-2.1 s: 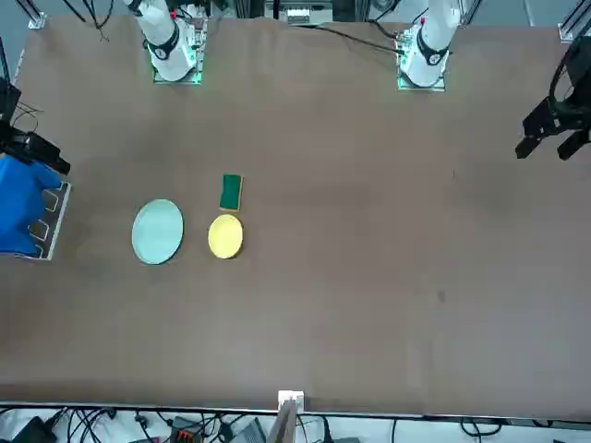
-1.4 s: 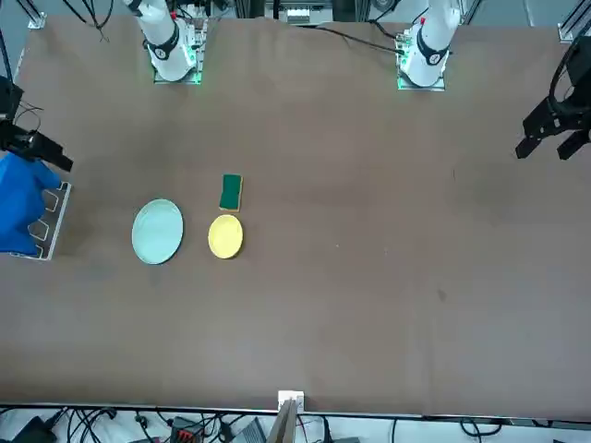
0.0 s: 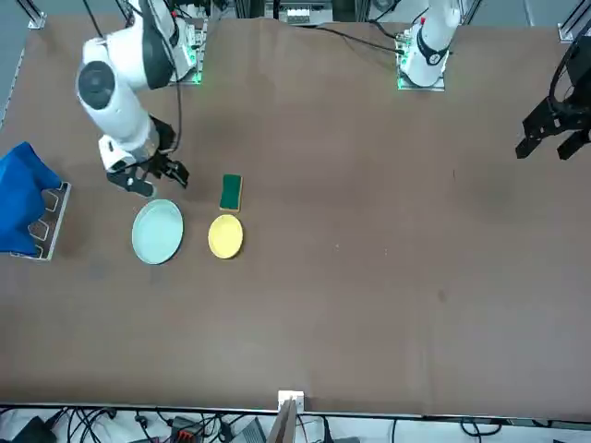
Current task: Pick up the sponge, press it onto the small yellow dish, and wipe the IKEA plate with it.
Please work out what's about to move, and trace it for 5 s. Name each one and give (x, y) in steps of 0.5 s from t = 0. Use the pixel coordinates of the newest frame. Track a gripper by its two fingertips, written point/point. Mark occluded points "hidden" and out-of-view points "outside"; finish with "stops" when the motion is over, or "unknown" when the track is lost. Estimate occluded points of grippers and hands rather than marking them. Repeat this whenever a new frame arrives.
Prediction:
left gripper: (184, 186)/(168, 182) (207, 188)/(189, 184) (226, 182)/(204, 180) (231, 185)/(210, 182) (238, 188)/(215, 186) (241, 190)/(218, 187) stops

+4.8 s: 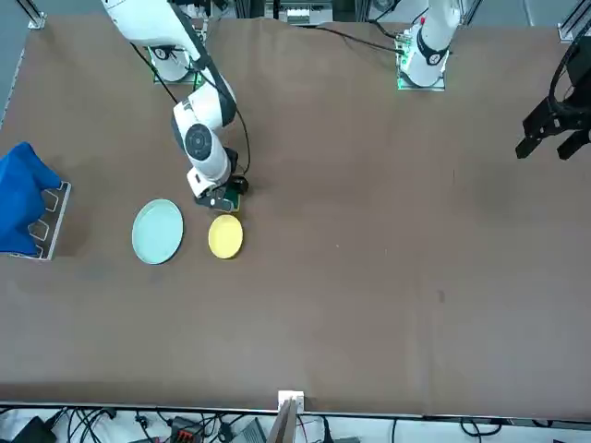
green and yellow sponge: (231, 192) (231, 192) (231, 192) (229, 192) (228, 191) (226, 191) (223, 193) (219, 195) (218, 196) (220, 201) (220, 207)
left gripper: (245, 193)/(221, 190) (245, 193)/(221, 191) (245, 193)/(221, 191) (241, 192)/(222, 190) (237, 190)/(223, 189) (233, 189)/(224, 188) (229, 191)/(220, 190) (226, 193)/(216, 193) (223, 195)/(214, 195) (225, 201)/(215, 201) (225, 206)/(215, 206)

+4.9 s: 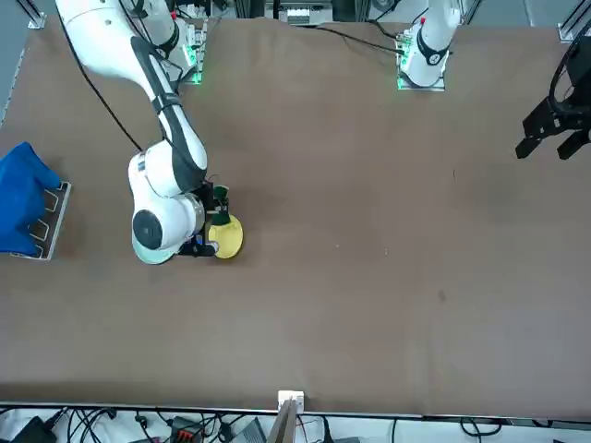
green and yellow sponge: (221, 206) (218, 210) (218, 213) (219, 216) (219, 219) (219, 221) (218, 225) (219, 227) (222, 225) (222, 227) (220, 232)
left gripper: (225, 205)/(216, 205) (222, 210)/(213, 210) (223, 213)/(214, 213) (223, 216)/(214, 216) (224, 219)/(215, 219) (224, 221)/(215, 221) (223, 225)/(214, 225) (223, 227)/(214, 227) (226, 225)/(217, 225) (226, 227)/(217, 227) (225, 232)/(216, 232)

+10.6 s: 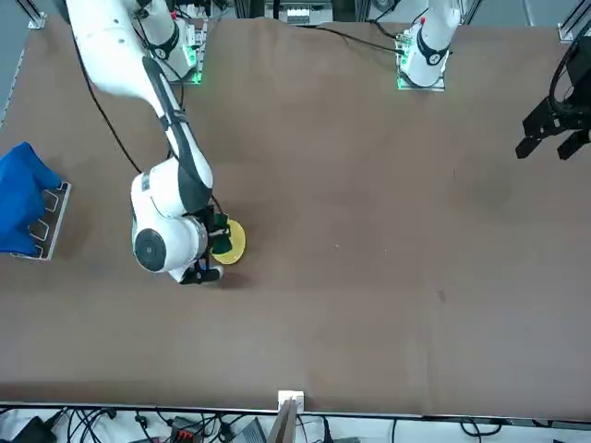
green and yellow sponge: (221, 234) (197, 236) (173, 239) (160, 237) (159, 232) (154, 230) (150, 229) (148, 229) (148, 228) (147, 231) (147, 235)
left gripper: (226, 233)/(217, 233) (203, 234)/(193, 234) (179, 236)/(169, 236) (166, 234)/(156, 234) (164, 229)/(155, 229) (159, 228)/(150, 228) (156, 228)/(146, 228) (154, 227)/(145, 227) (153, 226)/(144, 226) (153, 229)/(144, 229) (153, 234)/(144, 234)

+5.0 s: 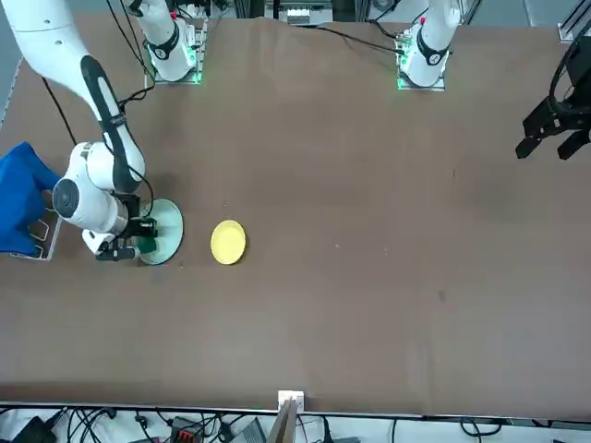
green and yellow sponge: (147, 235) (163, 236) (168, 233) (170, 225) (163, 222) (154, 224) (150, 231) (157, 234) (167, 233) (163, 228) (159, 223)
left gripper: (153, 234)/(144, 234) (168, 235)/(159, 235) (174, 232)/(165, 232) (175, 223)/(166, 223) (169, 220)/(159, 220) (159, 222)/(150, 222) (155, 229)/(146, 229) (163, 233)/(153, 233) (173, 231)/(163, 231) (169, 226)/(159, 226) (164, 221)/(155, 221)

